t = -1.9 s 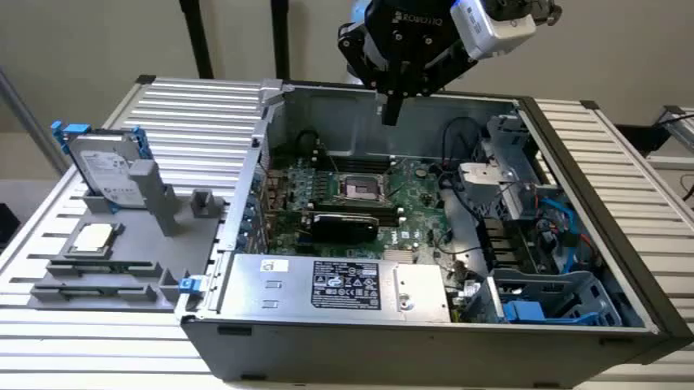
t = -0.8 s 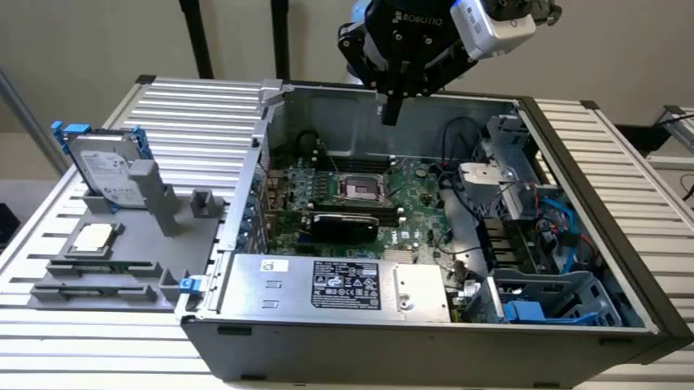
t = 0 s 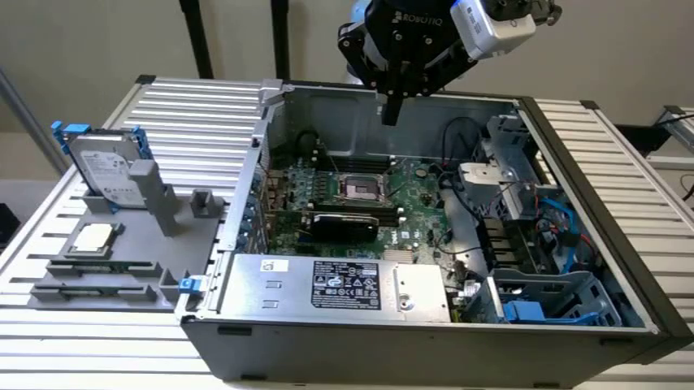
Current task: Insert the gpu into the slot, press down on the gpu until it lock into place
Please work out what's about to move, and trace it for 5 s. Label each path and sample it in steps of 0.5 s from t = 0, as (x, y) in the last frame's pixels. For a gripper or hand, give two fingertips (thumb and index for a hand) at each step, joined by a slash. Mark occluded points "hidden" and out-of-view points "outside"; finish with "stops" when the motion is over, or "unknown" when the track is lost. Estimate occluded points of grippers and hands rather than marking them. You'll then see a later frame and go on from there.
graphics card with black cooler: (330, 226) (330, 226) (330, 226) (332, 216) (361, 214) (435, 201) (462, 194) (415, 188) (389, 165) (386, 147) (386, 141)
human hand: outside outside (320, 236)/(314, 208) (326, 227)/(320, 198) (354, 225)/(347, 197) (439, 227)/(447, 182) (466, 224)/(465, 182) (406, 195)/(408, 197) (369, 156)/(375, 177) (363, 134)/(373, 159) (362, 128)/(374, 155)
gripper: (388, 118)/(387, 118) (388, 118)/(387, 118) (388, 118)/(387, 118) (388, 118)/(387, 118) (388, 118)/(387, 118) (388, 118)/(387, 118) (395, 119)/(380, 117) stops

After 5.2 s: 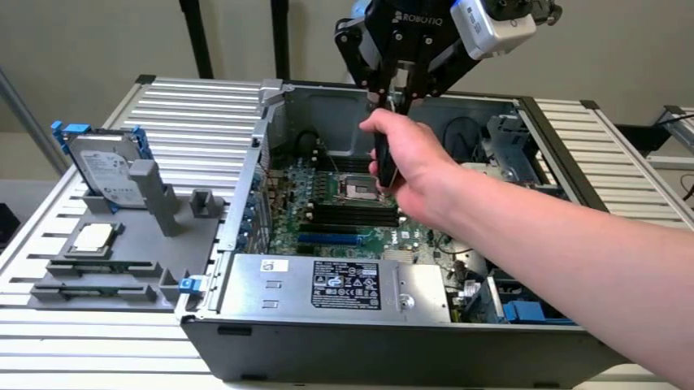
human hand: (360, 126)/(372, 153) (405, 190)/(408, 182) (479, 298)/(468, 230) outside outside outside outside outside outside outside outside

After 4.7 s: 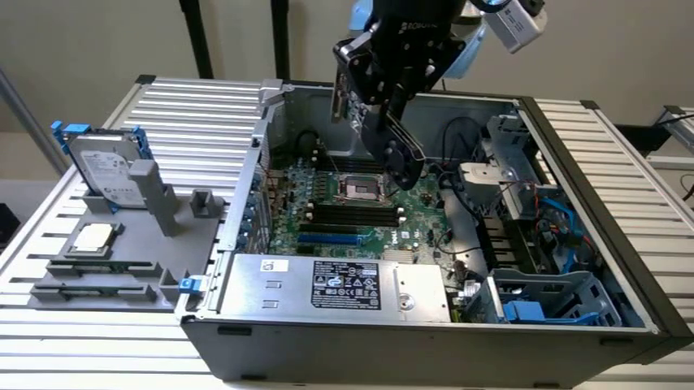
graphics card with black cooler: (383, 139) (381, 140) (379, 142) (377, 143) (376, 145) (375, 146) (374, 148) (373, 149) (372, 151) (370, 154) (367, 158)
gripper: (387, 122)/(375, 125) (386, 126)/(374, 130) (384, 131)/(374, 136) (383, 134)/(374, 140) (383, 136)/(374, 142) (382, 135)/(375, 142) (382, 134)/(375, 142) (381, 137)/(376, 145) (380, 140)/(376, 149) (379, 144)/(376, 153) (377, 148)/(375, 157)

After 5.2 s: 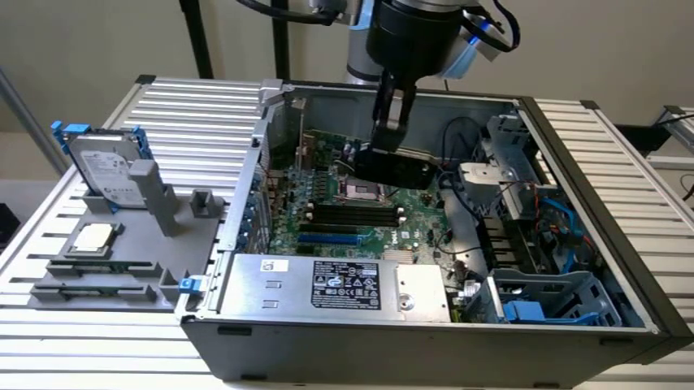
graphics card with black cooler: (367, 160) (362, 165) (356, 169) (347, 172) (343, 178) (341, 184) (340, 192) (338, 198) (336, 203) (334, 206) (333, 209)
gripper: (377, 149)/(375, 159) (375, 154)/(375, 163) (363, 157)/(363, 167) (355, 160)/(354, 170) (347, 166)/(347, 176) (347, 174)/(346, 184) (346, 181)/(345, 191) (344, 186)/(343, 196) (341, 191)/(341, 201) (340, 195)/(340, 205) (339, 198)/(338, 208)

